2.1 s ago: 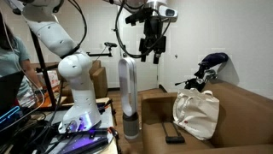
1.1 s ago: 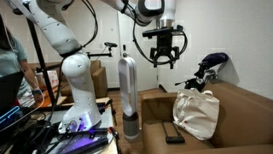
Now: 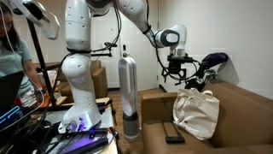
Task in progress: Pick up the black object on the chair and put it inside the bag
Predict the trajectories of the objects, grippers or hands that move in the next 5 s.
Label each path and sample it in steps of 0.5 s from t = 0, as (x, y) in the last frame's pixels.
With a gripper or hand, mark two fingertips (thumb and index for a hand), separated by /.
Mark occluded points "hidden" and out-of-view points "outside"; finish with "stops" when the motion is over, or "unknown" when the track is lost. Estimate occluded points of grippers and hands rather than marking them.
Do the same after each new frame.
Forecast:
gripper: (179, 84)/(166, 83) (174, 97)/(164, 96) (175, 101)/(165, 100) (174, 111)/(164, 109) (175, 124)/(164, 121) (175, 127)/(165, 124) (174, 138)/(164, 136) (175, 141)/(166, 138) (173, 140)/(167, 138) (169, 140)/(168, 139) (174, 138)/(173, 138)

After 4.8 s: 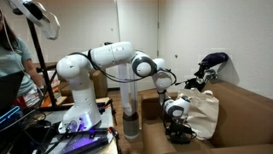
black U-lock: (177, 133) (179, 128) (181, 123) (183, 118) (184, 106) (183, 95) (183, 87) (186, 83) (189, 80) (191, 88) (192, 97)
hand on the left: outside outside outside outside outside outside outside outside (6, 50)/(9, 53) (8, 57)/(13, 60) (7, 53)/(12, 56)
gripper: (171, 140)/(170, 139) (180, 132)/(179, 132) (183, 121)/(182, 121) (184, 113)/(184, 114) (185, 103)/(185, 103) (184, 88)/(184, 88) (181, 86)/(181, 86) (189, 78)/(189, 79) (193, 68)/(193, 69) (192, 82)/(192, 83) (193, 93)/(193, 93)

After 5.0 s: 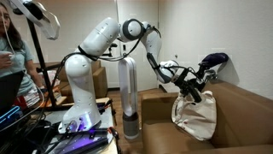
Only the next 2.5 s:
black U-lock: (192, 97) hidden (192, 116) stops
hand on the left: (7, 53)/(12, 56) (2, 50)/(4, 53) outside outside outside outside
gripper: (193, 93)/(193, 93) (189, 93)/(186, 97) (182, 87)/(175, 91) (184, 88)/(174, 88) (187, 95)/(175, 95) unknown

